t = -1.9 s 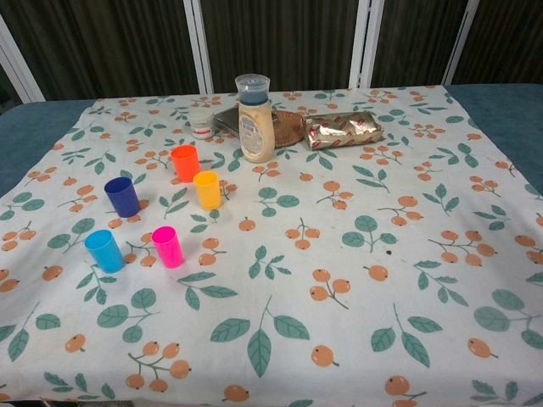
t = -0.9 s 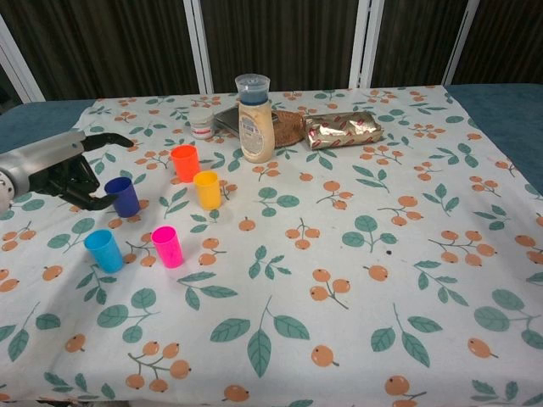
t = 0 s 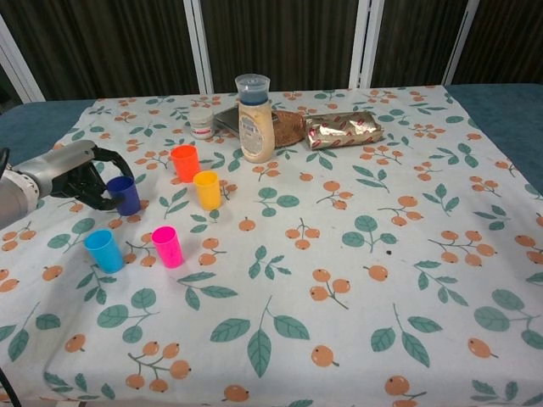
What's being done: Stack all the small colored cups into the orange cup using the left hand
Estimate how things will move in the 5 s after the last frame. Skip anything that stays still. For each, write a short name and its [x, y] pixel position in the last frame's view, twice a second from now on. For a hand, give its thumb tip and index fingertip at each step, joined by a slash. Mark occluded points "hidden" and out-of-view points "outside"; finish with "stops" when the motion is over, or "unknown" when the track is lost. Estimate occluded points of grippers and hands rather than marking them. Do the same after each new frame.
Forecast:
dark blue cup: [123, 196] [144, 119] [156, 128] [172, 141] [182, 159] stops
yellow cup: [208, 190] [208, 190] [208, 190] [208, 190] [208, 190] [208, 190] [208, 190] [209, 189] [201, 160] [179, 137] [179, 150]
left robot hand: [124, 197]/[134, 178] [145, 121]/[148, 98] [159, 130]/[161, 110] [174, 145]/[176, 123] [182, 153]/[183, 106] [202, 172]/[210, 129] [210, 188]/[219, 159] [212, 190]/[218, 168] [203, 161]/[207, 140] [180, 137]/[184, 117] [180, 150]/[184, 132]

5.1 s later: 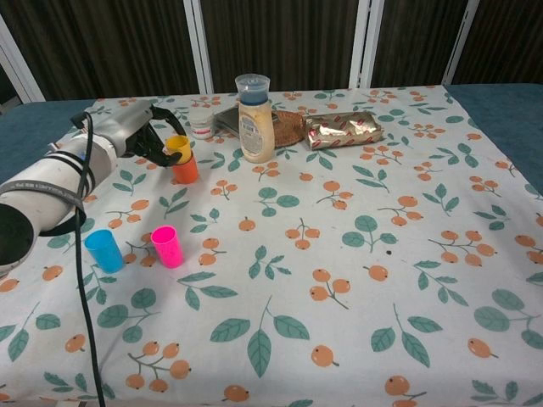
light blue cup: [104, 251] [104, 251] [104, 251] [105, 251] [107, 250] [125, 168] [179, 117] [190, 131] [184, 145] [183, 161] [183, 161]
left robot hand: [182, 154]/[186, 136] [168, 168]/[176, 108] [94, 237]/[120, 170] [97, 266]/[120, 220] [110, 258]/[123, 234] [130, 173]/[137, 154] [187, 119]/[184, 98] [199, 133]/[196, 114] [191, 148]/[189, 128] [196, 146]/[193, 95] [158, 242]/[179, 166]

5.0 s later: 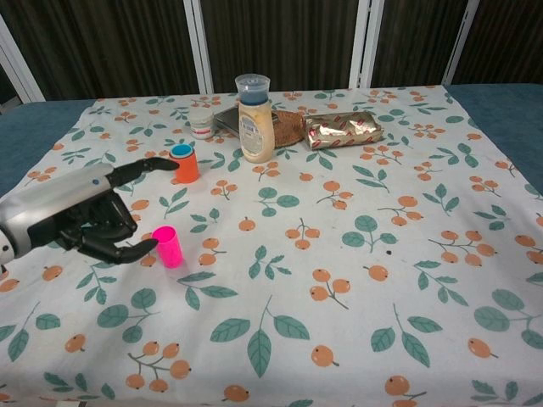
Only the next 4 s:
pink cup: [168, 247] [168, 247] [166, 245] [174, 196] [188, 128] [189, 132] [184, 148] [183, 160] [183, 160]
left robot hand: [158, 242]/[179, 166] [172, 258]/[189, 214] [171, 254]/[182, 230] [178, 202]/[185, 185] [194, 133]/[197, 115] [195, 137]/[194, 117] [190, 147]/[189, 114] [119, 176]/[129, 111] [12, 214]/[42, 128]

